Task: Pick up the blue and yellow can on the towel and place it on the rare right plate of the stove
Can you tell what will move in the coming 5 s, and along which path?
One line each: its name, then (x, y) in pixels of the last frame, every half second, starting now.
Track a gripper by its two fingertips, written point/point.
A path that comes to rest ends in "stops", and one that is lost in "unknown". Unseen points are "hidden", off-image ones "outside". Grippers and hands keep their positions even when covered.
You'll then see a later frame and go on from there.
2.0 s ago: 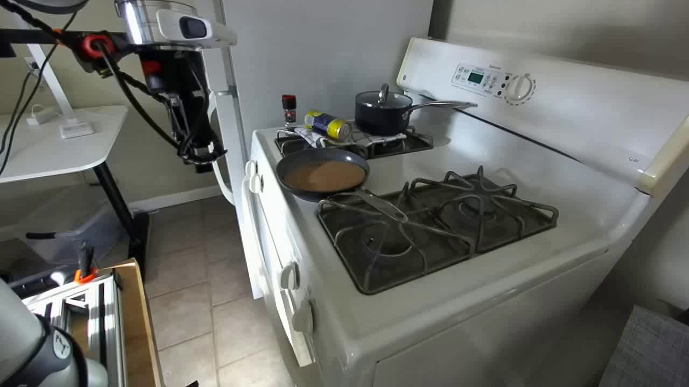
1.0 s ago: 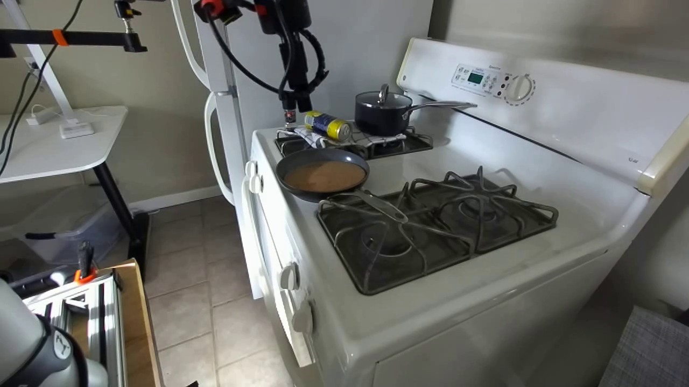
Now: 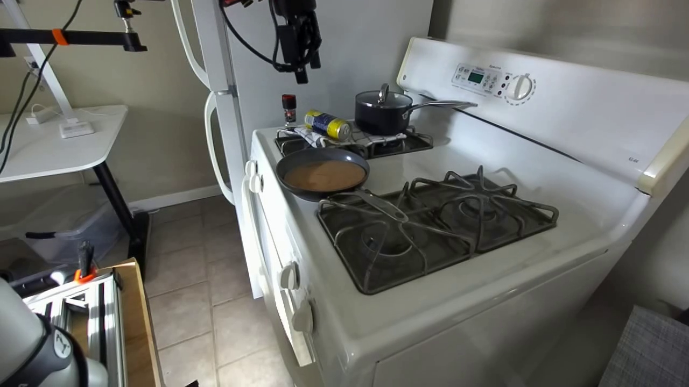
blue and yellow can: (326, 125) (326, 125) (326, 125) (326, 125) (326, 125) (327, 125) (328, 125) (329, 126) (329, 117) (325, 102) (339, 98)
gripper: (306, 84)/(317, 70) (317, 82)/(328, 70) (315, 92)/(328, 81) (307, 107)/(327, 98) (311, 119)/(337, 114) (313, 123)/(340, 121) (315, 127)/(339, 123) (321, 129)/(339, 125) (324, 130)/(341, 127) (320, 115)/(336, 111) (327, 98)/(344, 94)

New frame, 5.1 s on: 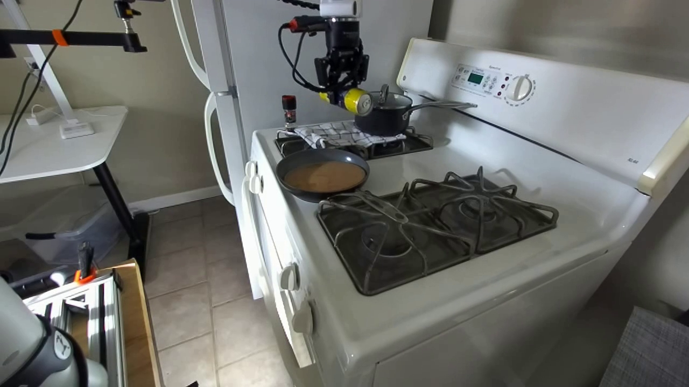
blue and yellow can: (346, 98) (371, 115) (400, 132) (461, 152) (493, 163) (493, 170) (491, 173) (489, 174) stops
gripper: (336, 103)/(354, 100) (361, 122)/(381, 119) (379, 135)/(397, 131) (460, 168)/(467, 159) (492, 170)/(496, 160) (488, 181)/(491, 172) (485, 183)/(489, 174) (486, 186)/(491, 177) (483, 183)/(489, 174) (479, 187)/(485, 180) (479, 190)/(485, 181)

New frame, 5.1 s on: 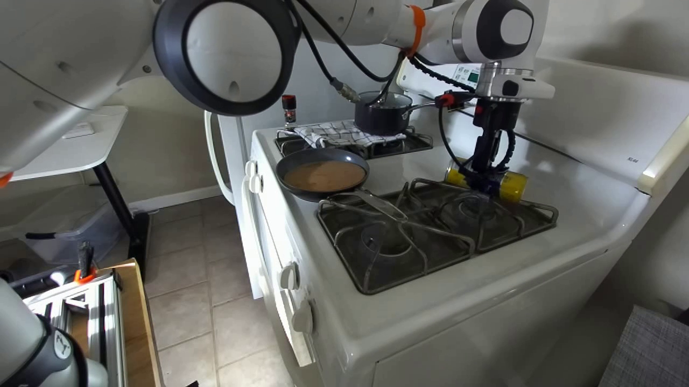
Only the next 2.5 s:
gripper: (478, 189)/(484, 180) (480, 187)/(485, 176) (485, 178)/(489, 168) (486, 176)/(489, 165) (490, 168)/(493, 157) (505, 140)/(503, 129)

